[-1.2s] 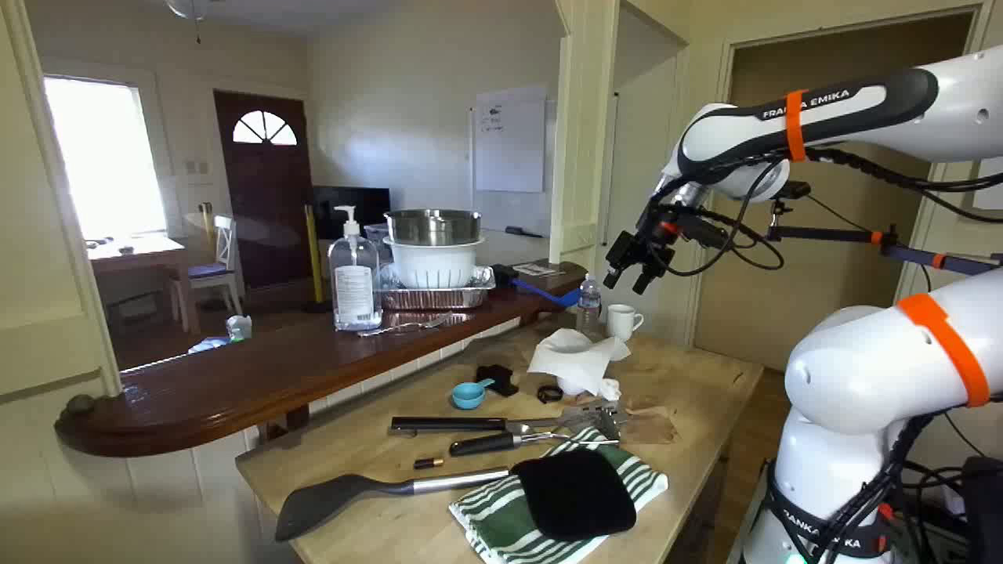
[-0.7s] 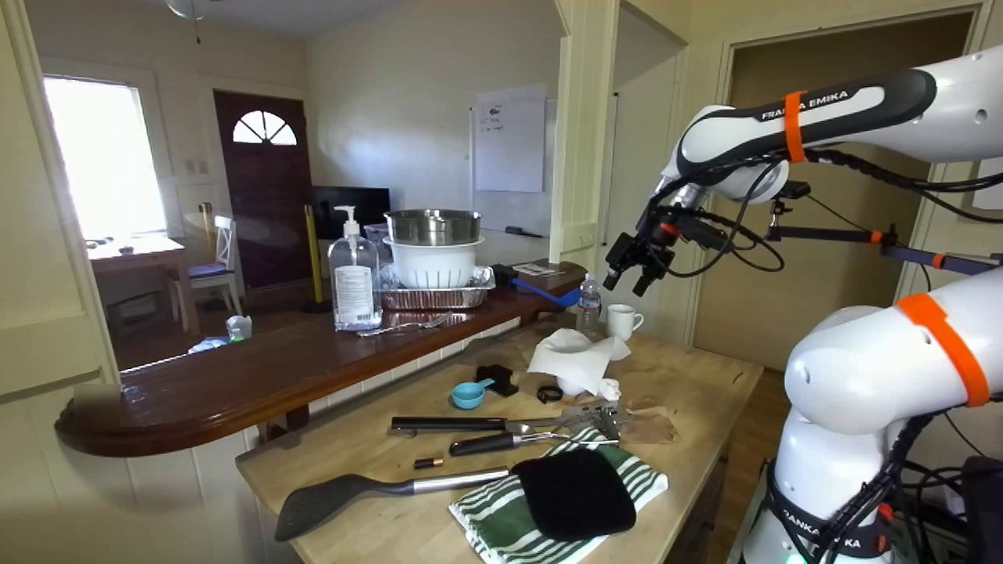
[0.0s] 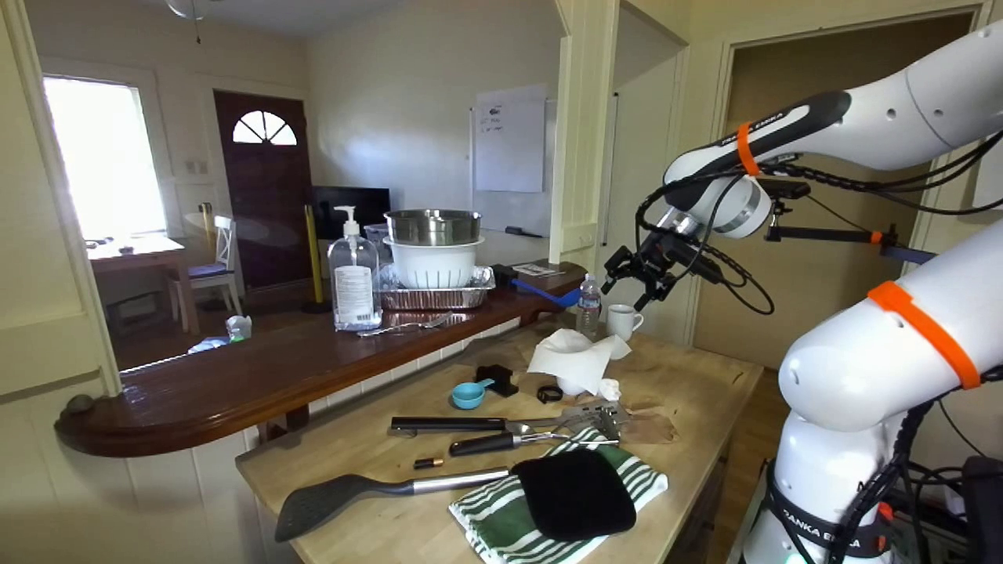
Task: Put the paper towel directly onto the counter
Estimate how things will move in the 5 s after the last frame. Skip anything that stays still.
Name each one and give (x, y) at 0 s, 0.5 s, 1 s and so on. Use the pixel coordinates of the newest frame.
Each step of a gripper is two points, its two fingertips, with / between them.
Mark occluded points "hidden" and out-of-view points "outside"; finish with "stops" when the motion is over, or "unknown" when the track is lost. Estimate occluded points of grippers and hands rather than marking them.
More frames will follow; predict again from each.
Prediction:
white paper towel: (577, 357) (573, 360) (572, 363) (572, 363) (572, 363) (572, 363) (572, 363) (575, 363) (603, 353) (645, 345) (649, 355)
gripper: (634, 311)/(603, 296) (632, 315)/(601, 301) (631, 322)/(600, 304) (633, 333)/(604, 312) (634, 352)/(604, 330) (627, 359)/(598, 336) (612, 360)/(594, 345) (598, 350)/(596, 348) (617, 333)/(617, 333) (675, 320)/(674, 320) (663, 334)/(663, 334)

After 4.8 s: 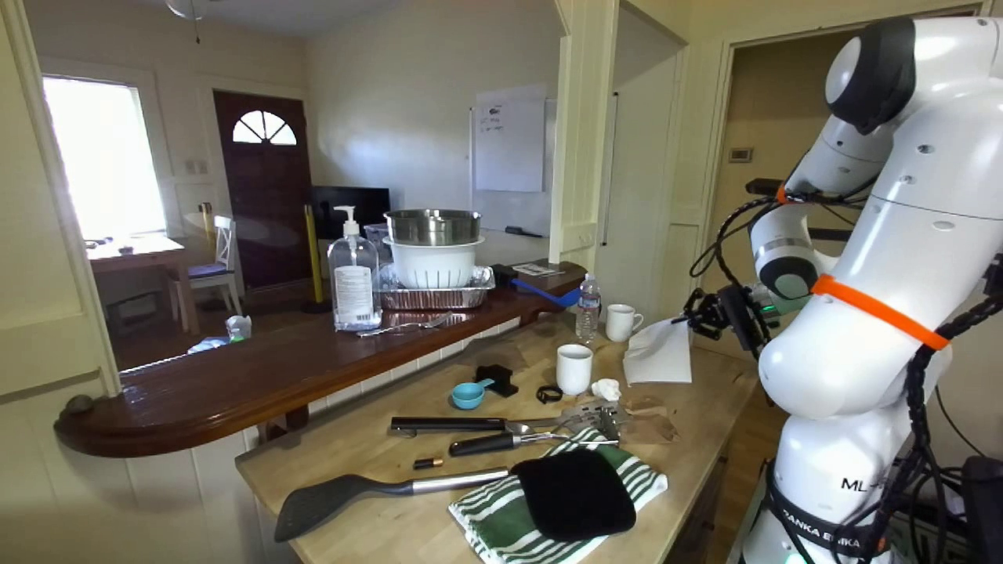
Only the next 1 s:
white paper towel: (658, 352) (635, 358) (640, 368)
gripper: (672, 325)/(672, 325) (653, 350)/(653, 350) (667, 376)/(653, 362)

